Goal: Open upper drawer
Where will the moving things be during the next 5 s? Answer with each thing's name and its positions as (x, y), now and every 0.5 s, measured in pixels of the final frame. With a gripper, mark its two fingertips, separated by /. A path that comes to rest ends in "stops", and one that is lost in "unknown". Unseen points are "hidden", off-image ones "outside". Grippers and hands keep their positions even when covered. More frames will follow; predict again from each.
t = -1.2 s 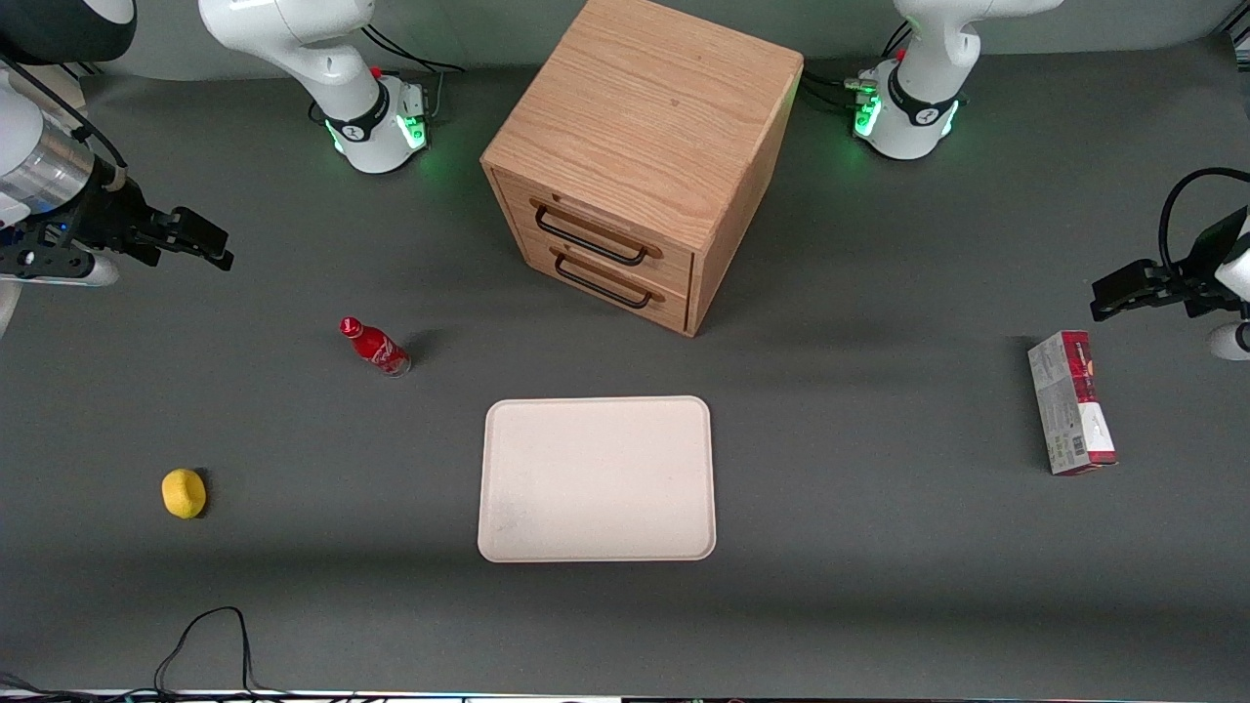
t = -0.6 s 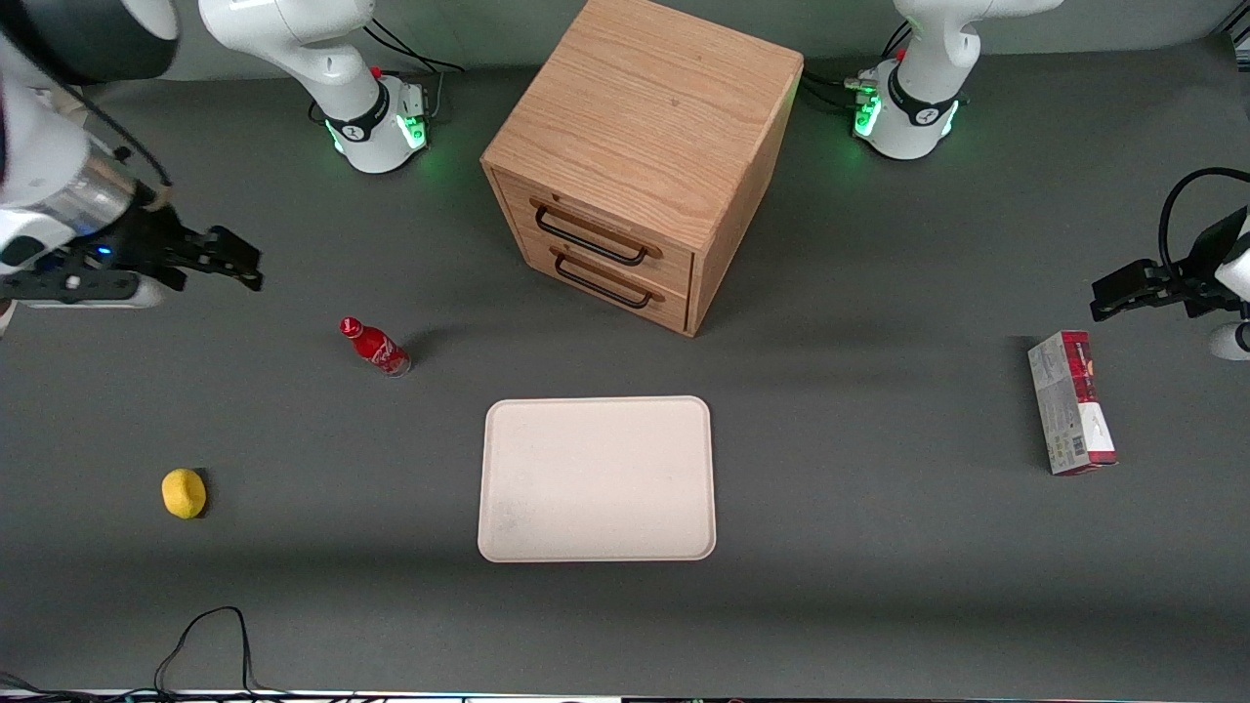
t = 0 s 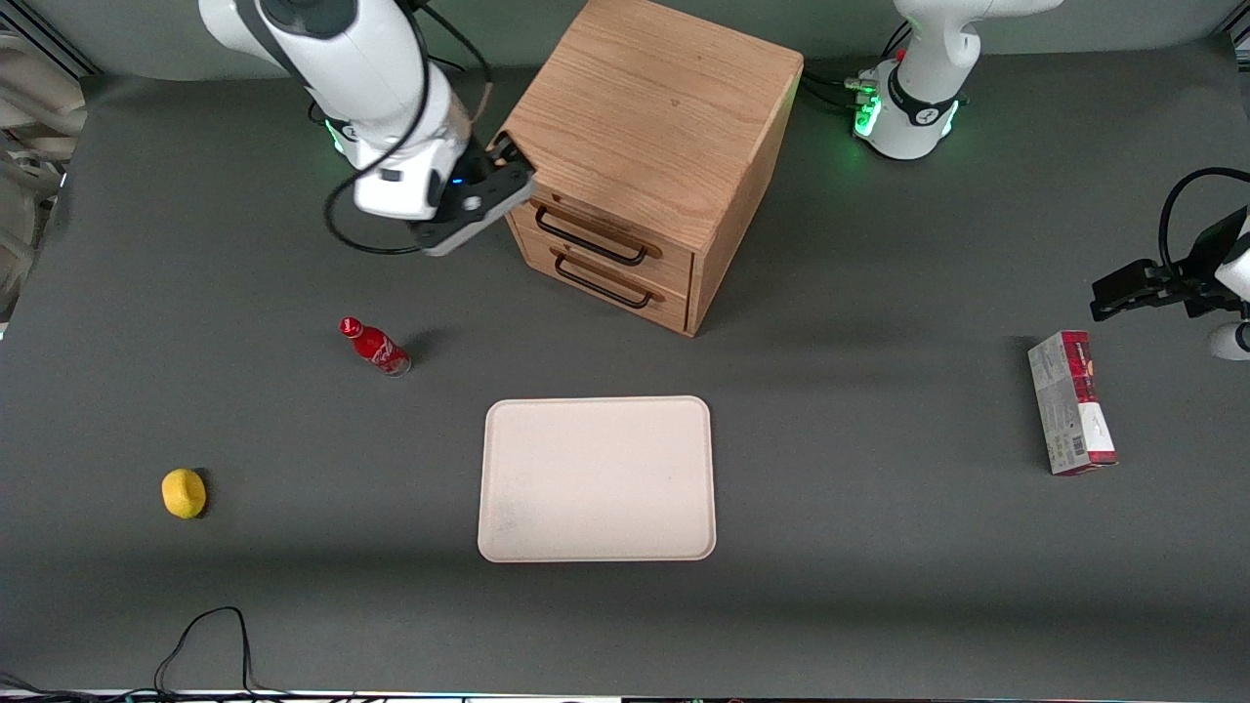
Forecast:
wooden upper drawer with black handle: (629, 178) (629, 178) (629, 178) (624, 186) (593, 237) (564, 283) (557, 292) stops
gripper: (464, 238)/(523, 198) (529, 266)/(569, 216) (556, 288)/(593, 242) (556, 296)/(590, 248) (508, 370)/(548, 321) (485, 416)/(528, 369) (468, 422)/(514, 375) (414, 436)/(467, 390) (267, 396)/(335, 368) (210, 313)/(279, 315) (175, 280)/(243, 286)

